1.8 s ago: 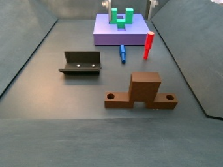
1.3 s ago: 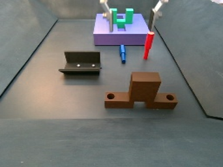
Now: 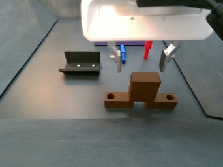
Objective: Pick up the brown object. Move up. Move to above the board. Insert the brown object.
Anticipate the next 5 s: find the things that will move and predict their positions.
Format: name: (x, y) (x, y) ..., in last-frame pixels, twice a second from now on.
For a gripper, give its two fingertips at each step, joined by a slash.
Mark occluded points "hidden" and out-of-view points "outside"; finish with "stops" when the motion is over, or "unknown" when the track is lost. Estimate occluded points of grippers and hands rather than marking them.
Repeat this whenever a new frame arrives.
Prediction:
brown T-shaped block with two holes: (143, 92) (143, 92) (143, 92) (146, 91) (148, 90) (148, 85) (153, 69) (158, 52) (166, 24) hidden hidden
gripper: (120, 69)/(159, 70) (128, 74)/(166, 74) (129, 84)/(165, 84) (136, 86)/(158, 86) (141, 84)/(157, 84) (138, 82)/(154, 82) (138, 81)/(154, 81) (141, 66)/(159, 66) outside outside outside

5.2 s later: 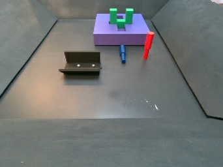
brown T-shaped block with two holes: hidden hidden hidden hidden hidden hidden hidden hidden (124, 1) (123, 4) (122, 8)

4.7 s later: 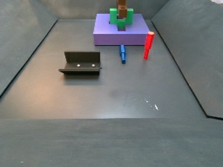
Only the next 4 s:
brown T-shaped block with two holes: (122, 6) (122, 10) (122, 13) (122, 14) (121, 16) (122, 16) (123, 16) (122, 17) (121, 20)
gripper: outside outside (121, 1)/(121, 3) (120, 1)/(121, 4) (119, 2)/(120, 5) (120, 1)/(121, 4) (121, 4)/(121, 6) (120, 4)/(120, 7) (119, 9)/(120, 12)

